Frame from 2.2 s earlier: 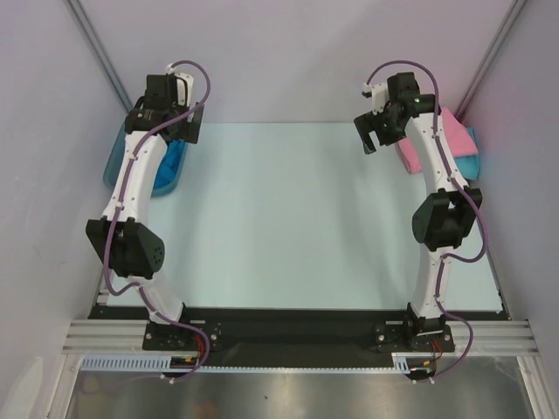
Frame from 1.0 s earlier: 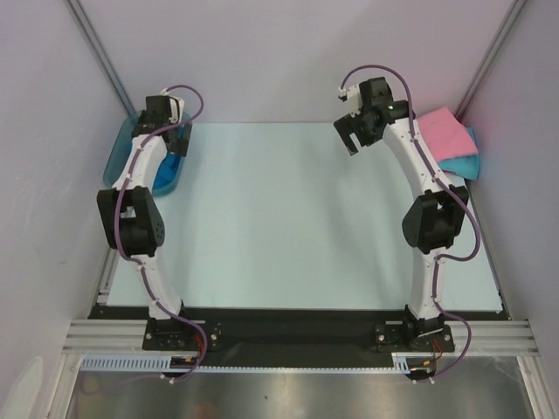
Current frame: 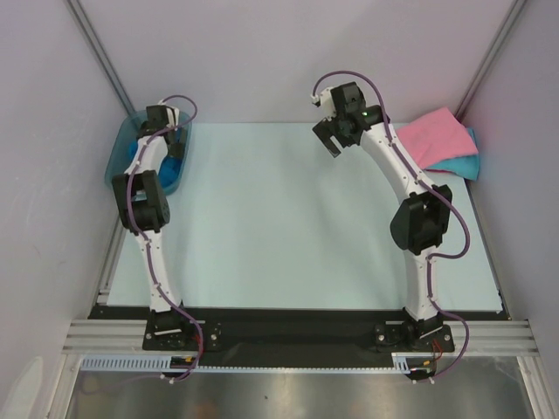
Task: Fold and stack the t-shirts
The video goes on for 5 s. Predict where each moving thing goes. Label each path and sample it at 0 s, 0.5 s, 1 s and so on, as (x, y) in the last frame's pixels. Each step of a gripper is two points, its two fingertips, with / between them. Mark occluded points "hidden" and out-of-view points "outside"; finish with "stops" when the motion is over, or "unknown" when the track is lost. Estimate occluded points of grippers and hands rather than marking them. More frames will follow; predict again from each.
blue t-shirt: (155, 164) (155, 164) (161, 153) (223, 145) (272, 157) (281, 190) (271, 201) (269, 206) (268, 205) (268, 205) (284, 185)
robot's left gripper: (153, 152)/(177, 156) (165, 158)/(165, 158) (166, 88)/(166, 88) (256, 68)/(256, 68) (271, 54)/(271, 54) (266, 116)/(266, 116) (238, 137)/(238, 137) (220, 144)/(220, 144) (217, 137)/(217, 137) stops
robot's right gripper: (336, 149)/(359, 130) (337, 148)/(360, 130) (337, 148)/(359, 130) (346, 156)/(369, 139) (384, 141)/(411, 128) (374, 138)/(401, 127) (355, 160)/(379, 147) (331, 198)/(345, 183) (336, 230)/(341, 212) (323, 224)/(327, 211) (329, 189)/(329, 189)

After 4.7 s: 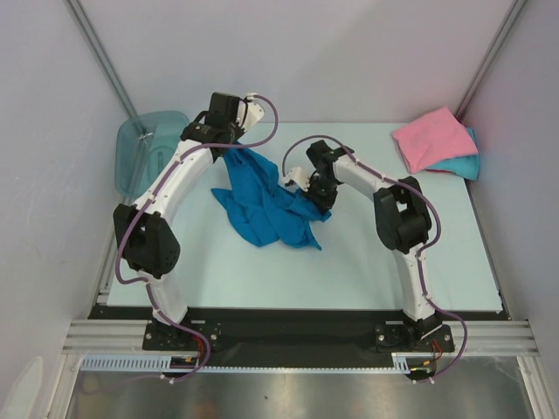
blue t-shirt: (268, 203) (299, 169) (314, 155) (318, 155) (321, 156) (318, 159) (318, 174) (318, 192) stops
robot's left gripper: (217, 136)/(217, 136) (227, 135)/(227, 135) (262, 98)/(280, 123) (259, 113)/(276, 135) (253, 130)/(268, 145) (251, 138)/(267, 150) (254, 132)/(269, 144) (249, 130)/(266, 142) (243, 127)/(259, 140) stops
robot's right gripper: (323, 212)/(323, 212) (346, 153)/(346, 153) (367, 119)/(367, 119) (372, 106)/(372, 106) (352, 77)/(352, 77) (333, 111)/(333, 111) (340, 134)/(340, 134) (344, 180)/(358, 162) (354, 210)/(366, 204) (342, 216)/(352, 205) (336, 208)/(346, 194)

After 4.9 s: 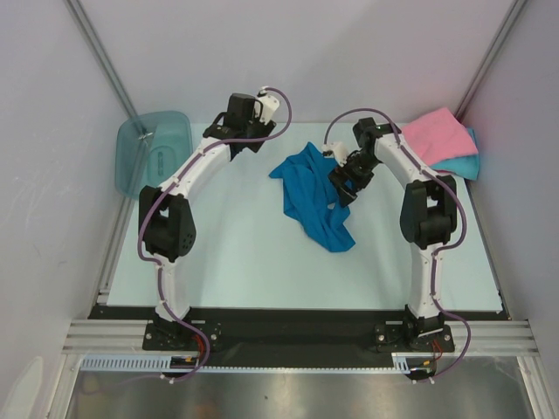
blue t-shirt: (318, 192) (318, 192) (318, 192) (329, 174) (353, 161) stops
robot's left gripper: (242, 128)/(258, 140) (242, 128)/(258, 140) (242, 128)/(259, 140) (244, 130)/(258, 140) (256, 135)/(270, 148) (284, 138)/(299, 157) (292, 154)/(306, 172) (293, 147)/(307, 166) (297, 147)/(306, 162) (298, 146)/(308, 168) (296, 151)/(296, 172)
robot's right gripper: (341, 206)/(352, 192) (329, 210)/(335, 201) (338, 206)/(342, 200) (362, 165)/(362, 165) (433, 100)/(433, 100) (434, 102)/(434, 102) (427, 106)/(427, 106) (420, 108)/(420, 108) (419, 102)/(419, 102) (419, 101)/(419, 101) (417, 98)/(417, 98)

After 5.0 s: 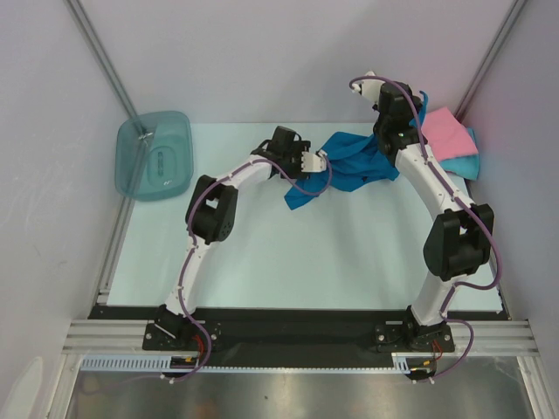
blue t-shirt: (355, 161) (353, 161) (352, 161) (352, 161) (352, 161) (344, 167) (346, 167) (351, 167) (351, 167) (350, 167) (345, 169)
robot's left gripper: (296, 152)/(296, 172) (299, 149)/(300, 171) (303, 150)/(306, 169) (304, 164)/(304, 165) (296, 149)/(296, 149) (278, 127)/(278, 127) (296, 146)/(300, 167) (308, 135)/(320, 157) (307, 158)/(315, 182) (306, 163)/(312, 187) (286, 174)/(289, 199)
robot's right gripper: (416, 98)/(416, 98) (415, 99)/(415, 99) (412, 99)/(412, 99) (409, 98)/(409, 98) (407, 99)/(407, 99) (392, 132)/(412, 110) (385, 154)/(405, 131) (412, 153)/(435, 133) (416, 136)/(440, 115) (404, 135)/(426, 113) (406, 131)/(432, 109)

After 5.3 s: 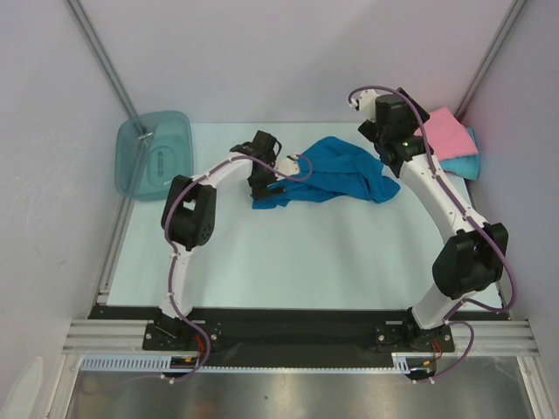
blue t-shirt: (334, 175) (297, 181) stops
robot's left gripper: (254, 174)/(261, 198) (205, 183)/(218, 204) (236, 124)/(252, 148) (243, 123)/(260, 145) (237, 116)/(257, 136) (229, 120)/(250, 139) (227, 116)/(248, 135) (226, 117)/(247, 136) (157, 116)/(185, 126) (117, 102)/(150, 104) (119, 110)/(153, 112)
robot's right gripper: (395, 134)/(420, 111) (393, 135)/(418, 113) (375, 169)/(394, 148) (362, 198)/(362, 196) (341, 202)/(341, 202) (334, 205)/(337, 198) (345, 206)/(349, 198) (329, 186)/(337, 169) (298, 202)/(302, 184) (264, 220)/(263, 202) (260, 213)/(260, 199)

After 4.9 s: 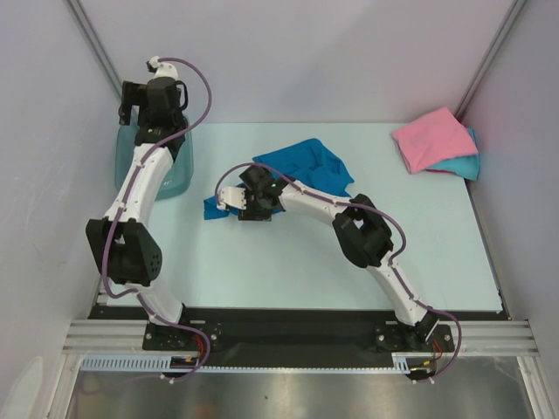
blue t-shirt: (293, 182) (294, 184) (304, 190) (328, 199) (353, 212) (359, 216) stops
robot's left gripper: (120, 111)/(153, 113) (120, 110)/(153, 112) (140, 100)/(172, 105) (188, 83)/(217, 94) (247, 97)/(269, 116) (285, 129)/(298, 151) (299, 150)/(309, 171) (292, 179)/(300, 196) (278, 206)/(273, 228) (290, 202)/(283, 225) (287, 216)/(287, 216)
robot's right gripper: (260, 216)/(259, 200) (266, 203)/(266, 203) (330, 200)/(330, 200) (384, 216)/(384, 216) (430, 241)/(430, 241) (404, 188)/(414, 170) (380, 183)/(388, 164) (375, 181)/(383, 162) (372, 179)/(380, 160) (374, 177)/(381, 158) (381, 171)/(390, 152)

